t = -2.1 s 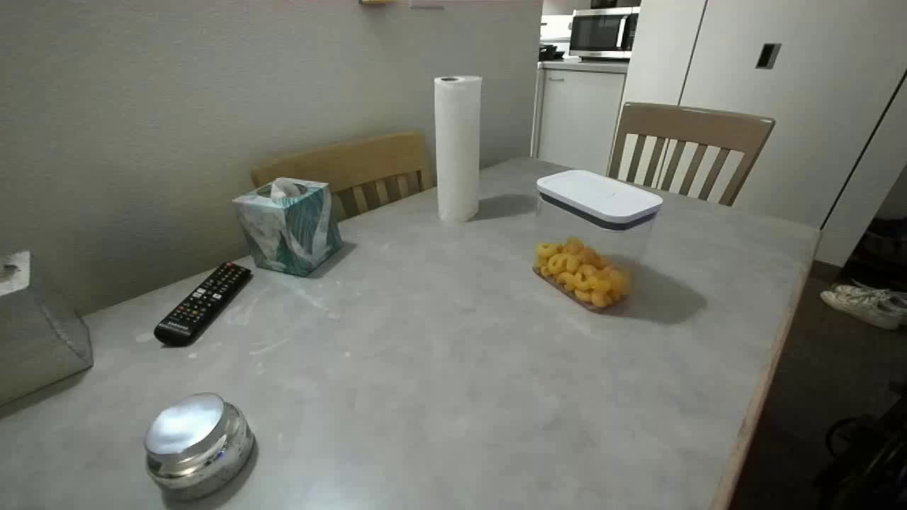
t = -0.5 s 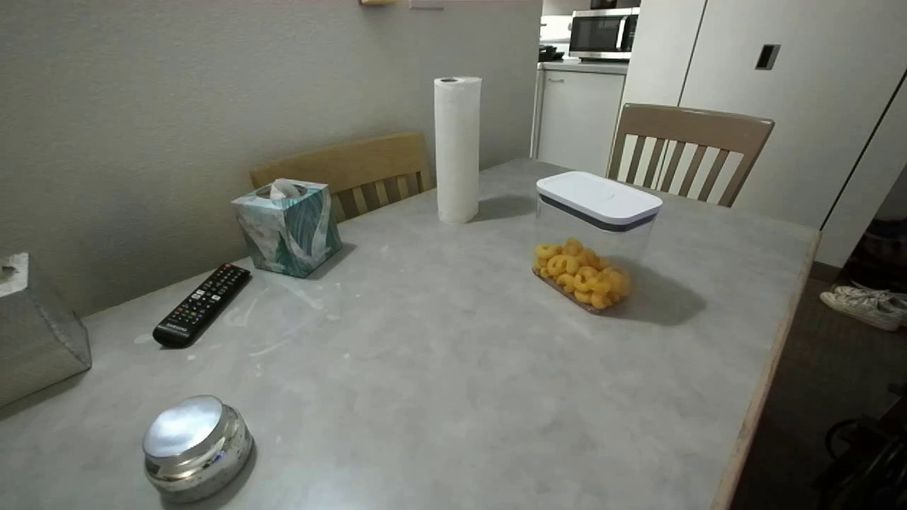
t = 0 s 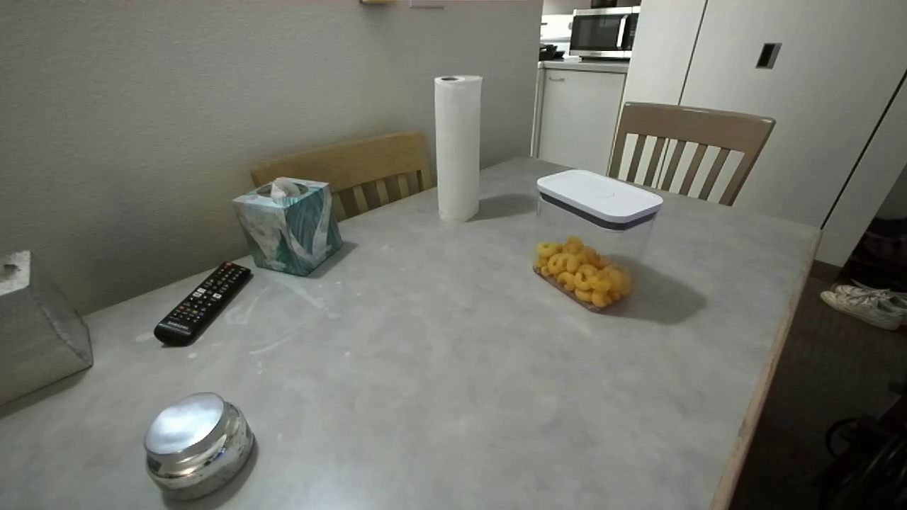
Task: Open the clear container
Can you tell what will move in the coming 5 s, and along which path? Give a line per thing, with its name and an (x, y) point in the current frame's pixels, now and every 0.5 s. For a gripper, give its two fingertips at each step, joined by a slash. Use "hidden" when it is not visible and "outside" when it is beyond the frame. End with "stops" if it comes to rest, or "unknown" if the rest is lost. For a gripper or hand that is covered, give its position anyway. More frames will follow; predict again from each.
gripper: outside outside/(723, 2) (687, 16)/(676, 12) (676, 25)/(667, 16) (649, 74)/(645, 59) (628, 104)/(620, 99) (621, 112)/(613, 108) (628, 142)/(614, 142) (612, 154)/(606, 156) (593, 169)/(593, 169) (594, 184)/(594, 184)

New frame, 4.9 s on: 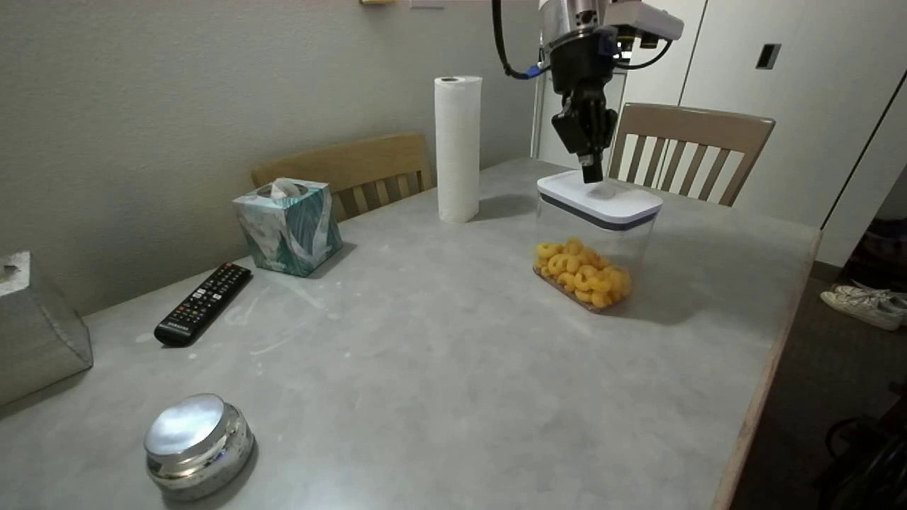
gripper: (594, 182)/(593, 183) (595, 192)/(594, 192) (593, 196)/(593, 196) (593, 186)/(592, 186) (591, 155)/(588, 155) (592, 154)/(573, 158) (603, 160)/(571, 167) (615, 178)/(584, 186) (617, 186)/(591, 194) (614, 187)/(597, 192) (614, 184)/(597, 190)

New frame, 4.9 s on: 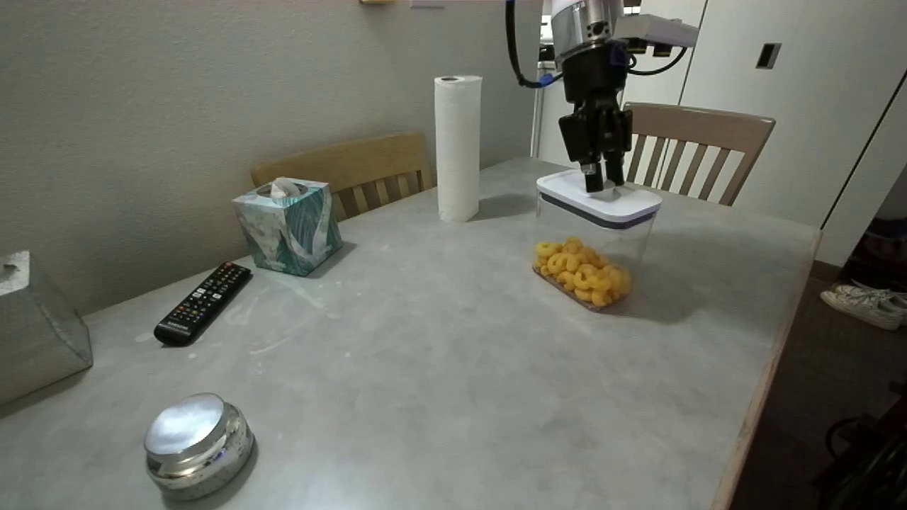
white container lid: (598, 200) (606, 167) (601, 139) (569, 125) (538, 128) (501, 156) (475, 224) (472, 281) (465, 309) (461, 314) (459, 313)
gripper: (614, 187)/(597, 192) (623, 153)/(607, 160) (617, 125)/(601, 132) (589, 111)/(574, 117) (555, 113)/(540, 118) (517, 144)/(499, 149) (485, 208)/(459, 215) (490, 270)/(465, 281) (481, 295)/(456, 308) (475, 299)/(450, 312) (472, 274)/(428, 294)

